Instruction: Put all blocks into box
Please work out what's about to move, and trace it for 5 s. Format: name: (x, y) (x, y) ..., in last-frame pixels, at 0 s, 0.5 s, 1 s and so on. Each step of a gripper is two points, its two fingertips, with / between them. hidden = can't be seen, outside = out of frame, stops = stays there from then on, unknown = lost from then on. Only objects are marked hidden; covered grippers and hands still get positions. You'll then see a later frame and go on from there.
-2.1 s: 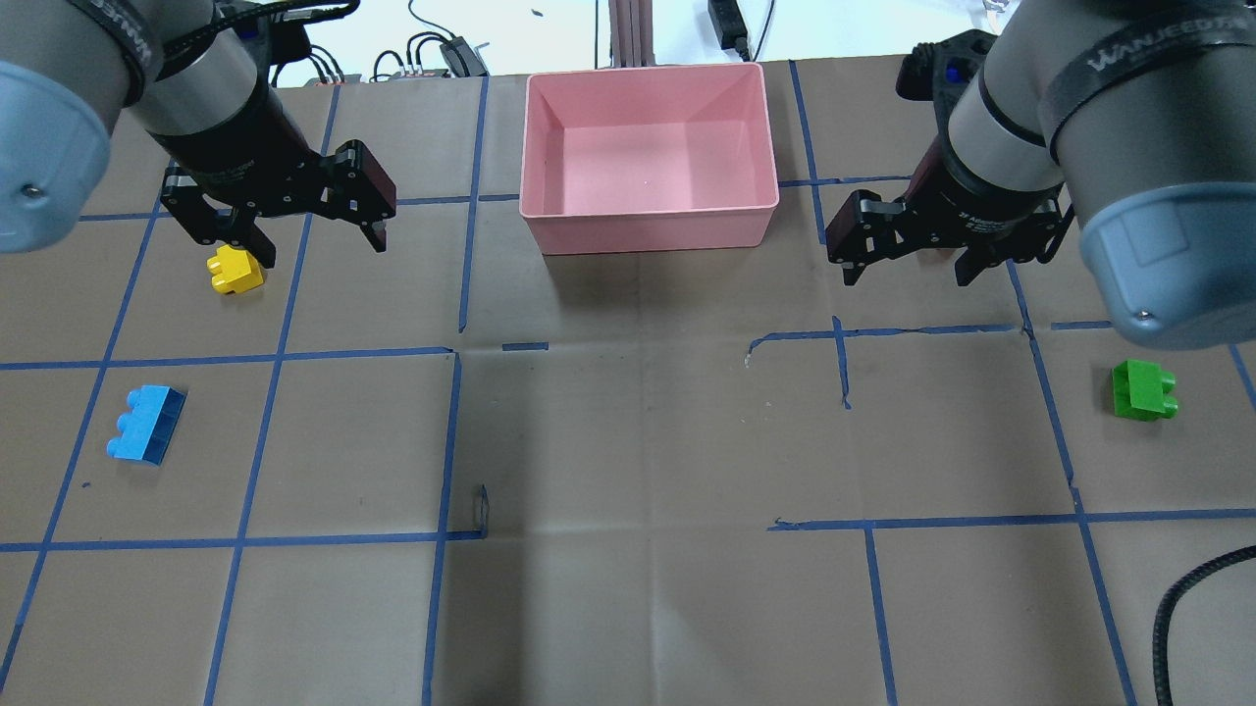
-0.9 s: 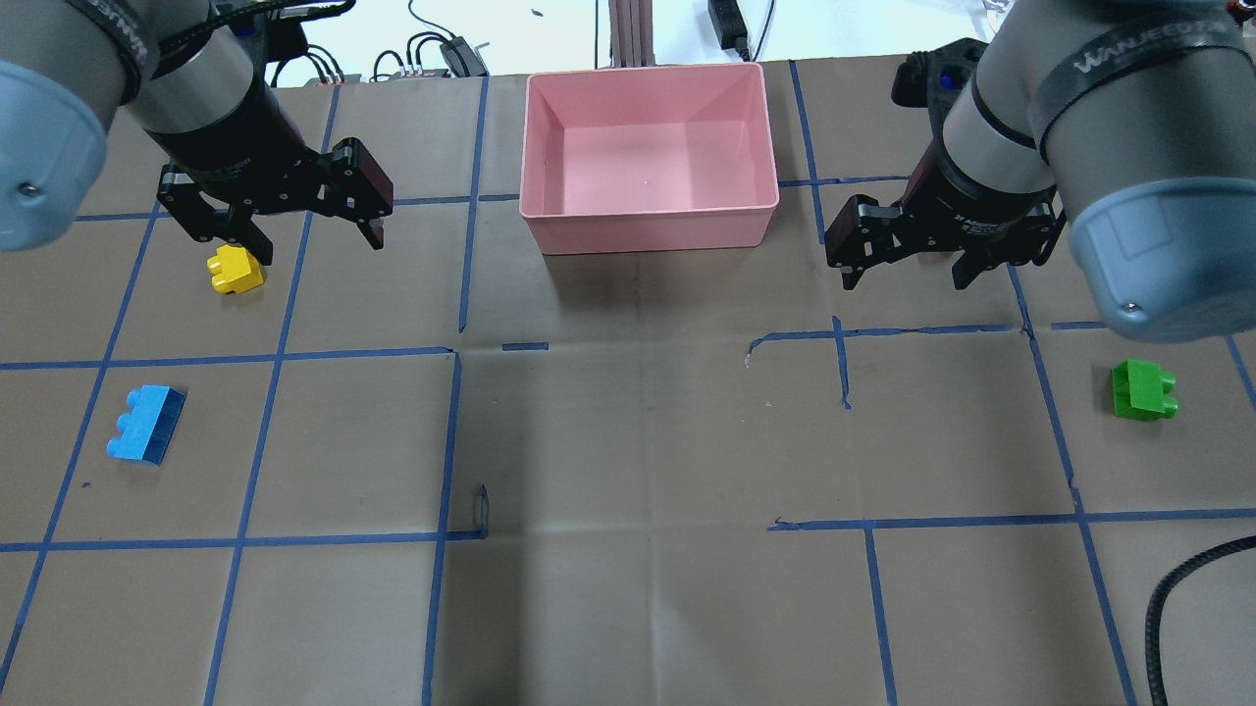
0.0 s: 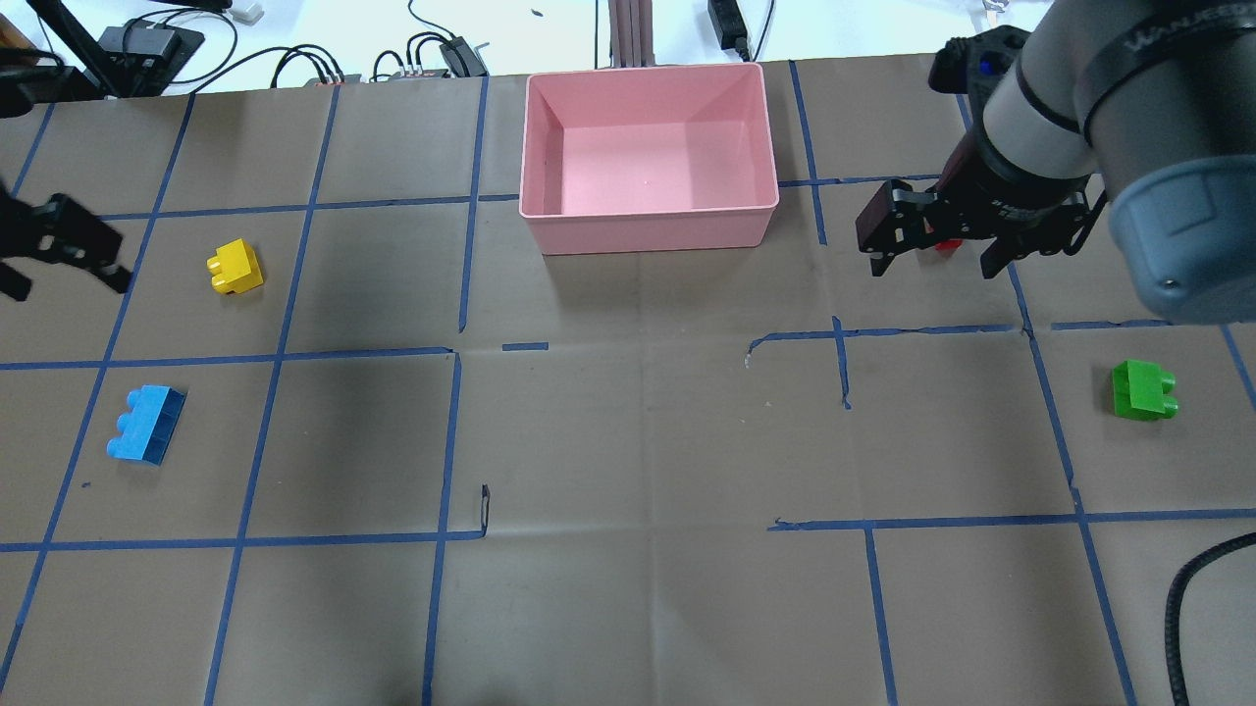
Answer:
blue block: (147, 424) (147, 424) (147, 424) (147, 424) (147, 424) (147, 424) (147, 424) (149, 426) (135, 395) (114, 322) (217, 200)
robot's left gripper: (39, 293)/(130, 285) outside/(24, 353) outside/(62, 372) (68, 385)/(129, 386) (106, 398)/(165, 400) (118, 393)/(177, 397) (130, 408)/(187, 412) (136, 410)/(186, 413) (133, 399)/(172, 402) (104, 308)/(146, 312) (190, 179)/(235, 173)
robot's right gripper: (880, 268)/(980, 271) (992, 257)/(1091, 251) (1047, 276)/(1138, 265) (1105, 276)/(1188, 261) (1110, 308)/(1191, 302) (1130, 348)/(1207, 352) (1119, 378)/(1194, 383) (1122, 388)/(1197, 394) (1117, 397)/(1192, 404) (1121, 402)/(1196, 408) (1117, 408)/(1190, 414)

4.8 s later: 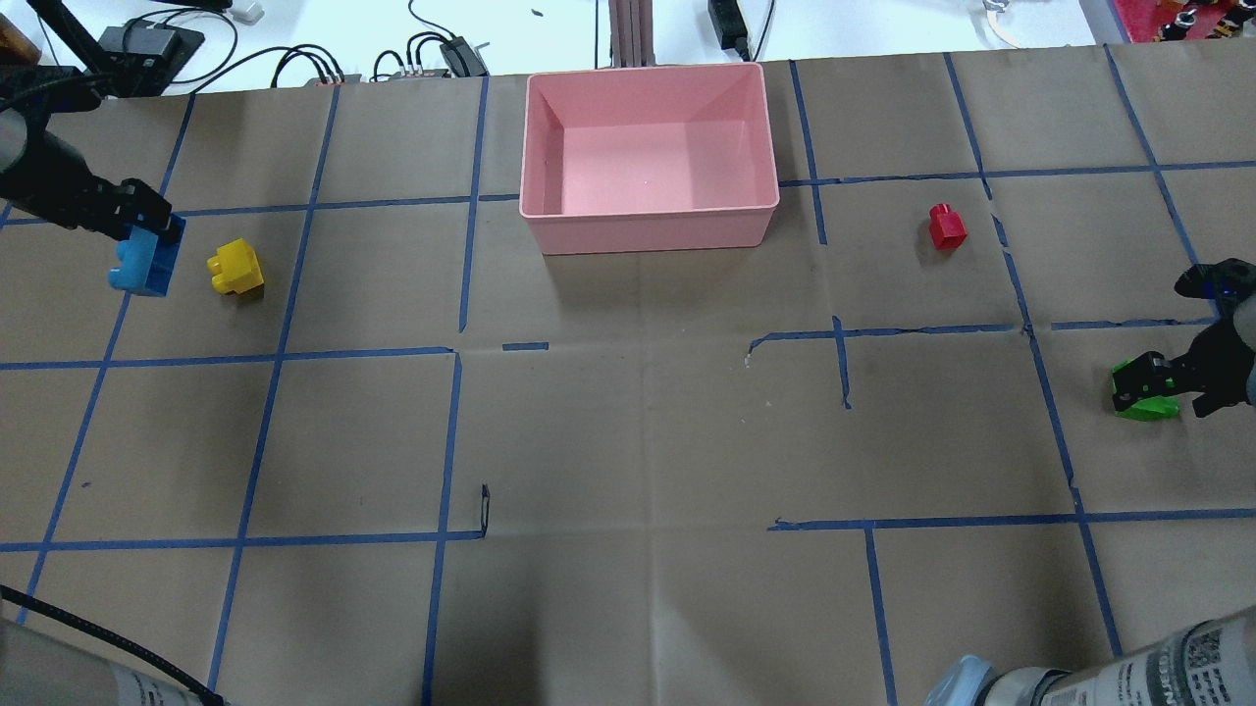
blue block: (147, 253) (310, 129) (495, 99) (548, 139) (580, 173) stops
green block: (1146, 390) (1148, 390) (1150, 390) (1166, 355) (1175, 297) (1056, 166) (856, 58) (687, 70) (657, 115) (652, 143) (652, 143)
robot's left gripper: (137, 238)/(180, 237) (296, 115)/(343, 104) (473, 90)/(518, 74) (534, 119)/(575, 107) (547, 122)/(603, 103) (463, 70)/(534, 48) (277, 76)/(352, 64) (160, 127)/(231, 114) (158, 182)/(224, 159) (186, 252)/(245, 223) (206, 281)/(263, 252)
robot's right gripper: (1119, 406)/(1193, 412) (1120, 410)/(1184, 416) (1126, 412)/(1174, 417) (1132, 403)/(1181, 408) (1159, 325)/(1211, 325) (1067, 174)/(1115, 162) (842, 90)/(877, 74) (671, 102)/(703, 88) (643, 107)/(680, 91) (652, 100)/(703, 78) (769, 61)/(833, 37)

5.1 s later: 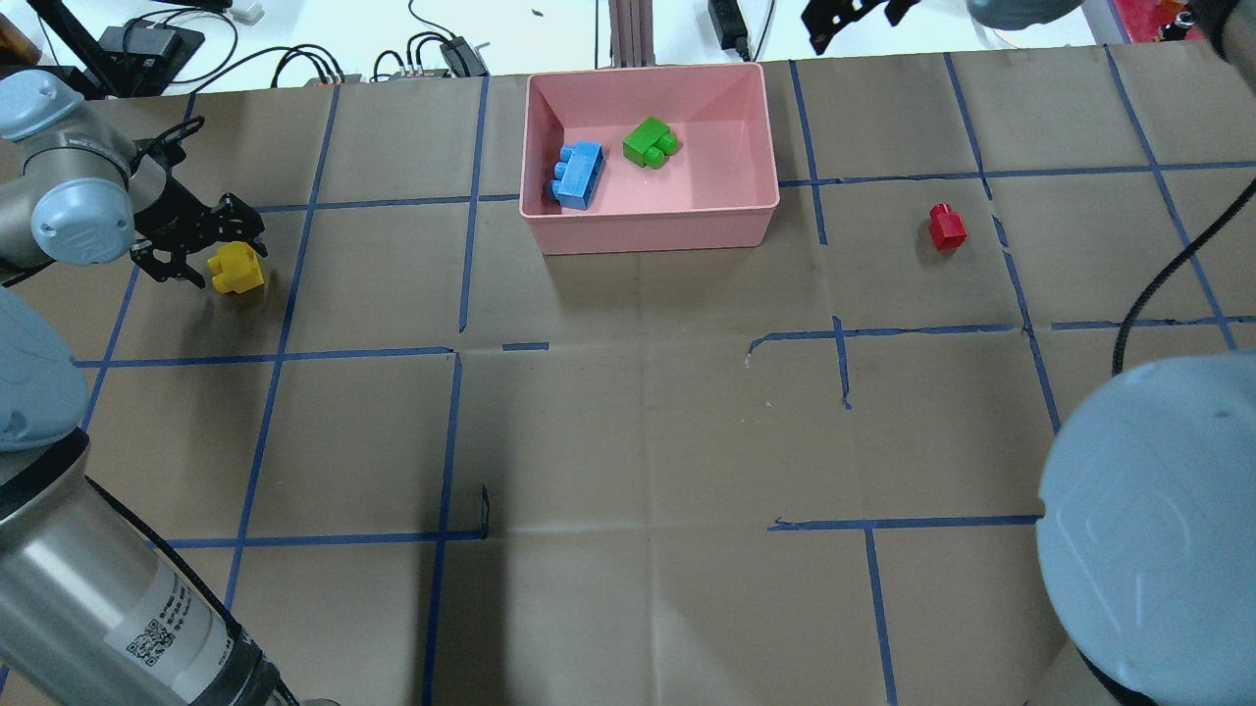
yellow block: (235, 267) (235, 268) (241, 246) (260, 167) (303, 109) (422, 114) (541, 119) (593, 151) (616, 176) stops
red block: (946, 227) (946, 227) (946, 227) (946, 227) (946, 227) (946, 227) (946, 227) (947, 229) (950, 228) (957, 188) (884, 96)
robot's left gripper: (208, 283)/(264, 254) (215, 283)/(261, 259) (215, 273)/(252, 254) (195, 197)/(236, 179) (297, 106)/(343, 94) (450, 106)/(494, 100) (534, 124)/(576, 117) (548, 100)/(608, 91) (470, 76)/(541, 67) (362, 107)/(444, 95) (300, 174)/(395, 163)
robot's right gripper: (821, 51)/(890, 26) (949, 108)/(1024, 87) (940, 210)/(1007, 196) (924, 255)/(986, 245) (921, 231)/(984, 221) (913, 234)/(975, 224) (918, 243)/(970, 235) (921, 254)/(966, 247) (933, 251)/(957, 247) (943, 223)/(967, 219) (885, 114)/(909, 107)

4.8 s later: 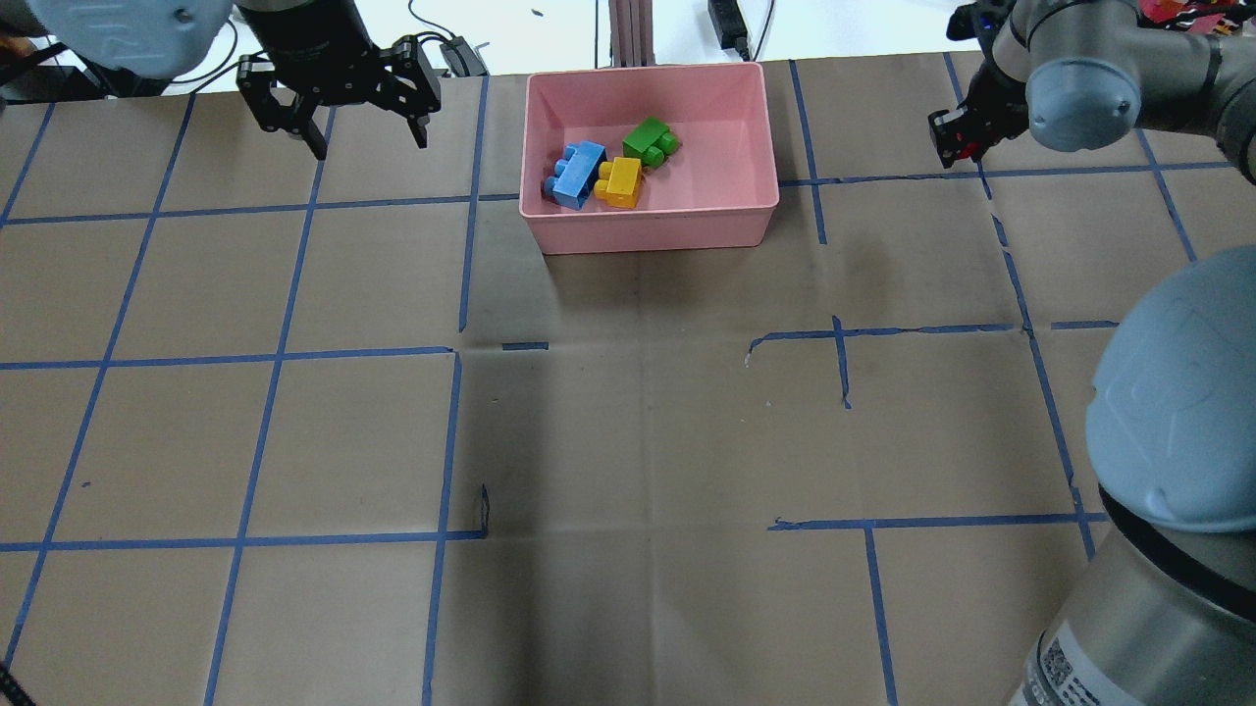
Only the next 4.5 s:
red block: (964, 141) (778, 36) (643, 61) (625, 153) stops
robot's left gripper: (328, 154)/(418, 142) (276, 197)/(375, 188) (286, 218)/(383, 211) (288, 208)/(385, 204) (271, 210)/(371, 208) stops
robot's right gripper: (938, 163)/(963, 157) (767, 77)/(790, 70) (632, 101)/(656, 97) (610, 99)/(661, 91) (653, 93)/(722, 82) (777, 118)/(868, 100) (841, 303)/(949, 285) (851, 344)/(960, 327) (851, 314)/(960, 297) (846, 299)/(954, 283)

